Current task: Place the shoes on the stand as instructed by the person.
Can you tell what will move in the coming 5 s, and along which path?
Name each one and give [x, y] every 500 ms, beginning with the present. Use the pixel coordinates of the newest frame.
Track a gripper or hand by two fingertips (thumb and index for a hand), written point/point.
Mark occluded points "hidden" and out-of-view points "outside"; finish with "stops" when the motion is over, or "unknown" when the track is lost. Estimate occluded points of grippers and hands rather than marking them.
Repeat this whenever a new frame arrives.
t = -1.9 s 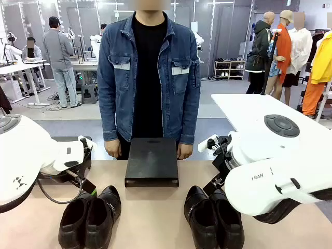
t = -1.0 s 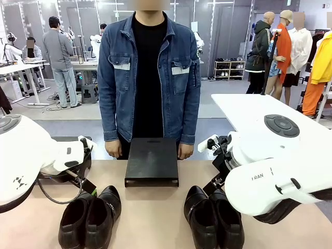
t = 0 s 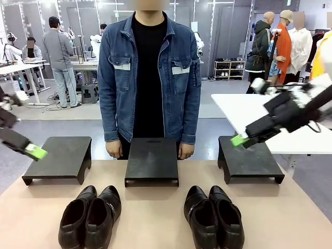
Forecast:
hand on the left: [121, 155]/[118, 158] [122, 155]/[119, 157] [122, 154]/[119, 157] [122, 143]/[118, 146] [113, 96]/[109, 104] [121, 89]/[117, 98] [139, 123]/[140, 135] [135, 123]/[135, 135] [138, 121]/[137, 134] [142, 119]/[139, 132] [145, 118]/[141, 130]
hand on the right: [179, 157]/[182, 159] [180, 156]/[183, 159] [180, 156]/[184, 159] [183, 156]/[186, 159] [187, 156]/[189, 158] [184, 153]/[186, 155] [178, 149]/[180, 152] [177, 152]/[180, 155] [180, 155]/[183, 158] [186, 156]/[189, 158] [192, 156]/[196, 158]
robot's left gripper: [38, 155]/[38, 158] outside outside outside outside outside outside outside outside [15, 115]/[7, 133] [60, 152]/[33, 155]
robot's right gripper: [247, 146]/[239, 141] [320, 160]/[327, 143] outside stops

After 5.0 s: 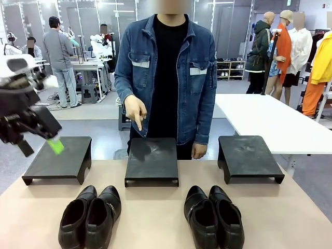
pair of black leather shoes: [90, 218] [90, 218] [90, 218] [90, 218] [90, 218] [90, 218] [90, 218] [88, 217] [89, 190] [90, 167] [89, 165]
hand on the left: [145, 118]/[141, 130] [146, 117]/[144, 130] [142, 116]/[140, 129] [138, 117]/[137, 130] stops
hand on the right: [192, 156]/[196, 158] [193, 155]/[196, 158] [181, 156]/[184, 158] [177, 155]/[180, 158] stops
robot's left gripper: [60, 152]/[33, 155] [78, 180]/[46, 183] [89, 200]/[57, 203] [96, 210]/[65, 212] [101, 214]/[73, 216] [95, 219]/[81, 220] [93, 216]/[84, 216] [88, 217]/[86, 217] [89, 192]/[87, 192] [90, 161]/[88, 161] [89, 163]/[87, 163]

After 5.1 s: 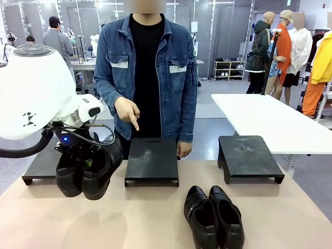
pair of black leather shoes: [89, 166] [111, 155] [133, 144] [145, 144] [151, 150] [153, 154] stops
hand on the left: [138, 117]/[138, 130] [139, 115]/[139, 128] [141, 113]/[139, 126] [140, 115]/[139, 127] [140, 116]/[139, 127] [140, 117]/[139, 129] [140, 118]/[139, 130] [140, 119]/[139, 130] [133, 135]/[130, 141] [125, 151]/[121, 152] [125, 152]/[122, 153]
hand on the right: [177, 155]/[181, 157] [178, 154]/[181, 156] [178, 153]/[182, 155] [178, 151]/[182, 153] [179, 150]/[182, 152] [180, 149]/[183, 151] [181, 150]/[184, 153] [182, 152]/[185, 155] [183, 154]/[185, 156] stops
robot's left gripper: [89, 164]/[87, 163] [105, 155]/[103, 155] [132, 139]/[130, 139] [147, 141]/[145, 141] [153, 146]/[152, 146] [154, 150]/[152, 150] [157, 152]/[147, 151] [158, 148]/[146, 148] [162, 147]/[141, 145] stops

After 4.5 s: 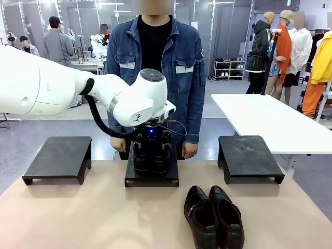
hand on the left: [125, 151]/[121, 152] [125, 152]/[122, 153] [125, 153]/[122, 154] [126, 153]/[122, 154] [127, 153]/[123, 154] [125, 149]/[121, 151] [115, 132]/[111, 134] [78, 63]/[65, 60] [85, 119]/[73, 131] [87, 121]/[74, 135] [87, 118]/[75, 132]
hand on the right: [183, 156]/[186, 158] [183, 156]/[186, 158] [184, 156]/[187, 158] [184, 156]/[187, 158] [185, 157]/[188, 159] [187, 156]/[189, 159] [187, 156]/[189, 159] [179, 157]/[182, 159] stops
robot's left gripper: [162, 148]/[141, 146] [162, 147]/[141, 145] [155, 121]/[131, 129] [98, 127]/[83, 144] [35, 146]/[36, 167] [1, 161]/[12, 181] [1, 161]/[12, 181] [1, 161]/[12, 181] [1, 161]/[13, 181] [1, 161]/[12, 181] [31, 151]/[38, 172]

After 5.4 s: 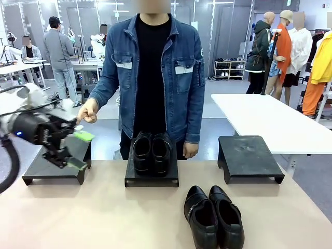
pair of black leather shoes: [214, 218] [214, 218] [214, 218] [214, 218] [214, 218] [214, 218] [214, 218] [214, 218] [213, 218] [211, 213] [184, 185]
robot's left gripper: [96, 140]/[88, 165] [159, 141]/[134, 160] [194, 160]/[163, 169] [221, 175]/[189, 182] [235, 189]/[204, 193] [231, 203]/[202, 206] [228, 214]/[199, 215] [217, 220]/[209, 220] [216, 221]/[210, 221] [214, 217]/[212, 217] [194, 179]/[192, 179]

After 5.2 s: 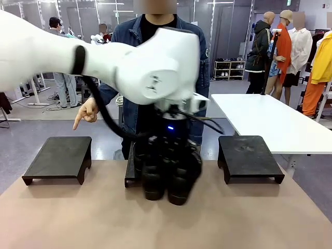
pair of black leather shoes: [171, 171] [108, 161] [46, 151] [52, 145] [57, 139] [61, 140] [62, 140] [61, 143] [61, 146] [60, 150] [60, 150]
hand on the left: [86, 116]/[74, 130] [86, 115]/[74, 127] [87, 114]/[75, 125] [87, 112]/[76, 121] [88, 110]/[77, 119] [87, 107]/[75, 119] [86, 105]/[73, 117] [86, 105]/[73, 117] [86, 106]/[74, 118] stops
robot's left gripper: [170, 167]/[167, 167] [101, 154]/[99, 154] [41, 148]/[39, 148] [45, 140]/[43, 140] [54, 137]/[53, 137] [59, 139]/[57, 139] [59, 138]/[57, 139] [57, 146]/[56, 146] [60, 149]/[52, 150] [64, 146]/[43, 146] [61, 142]/[40, 141]

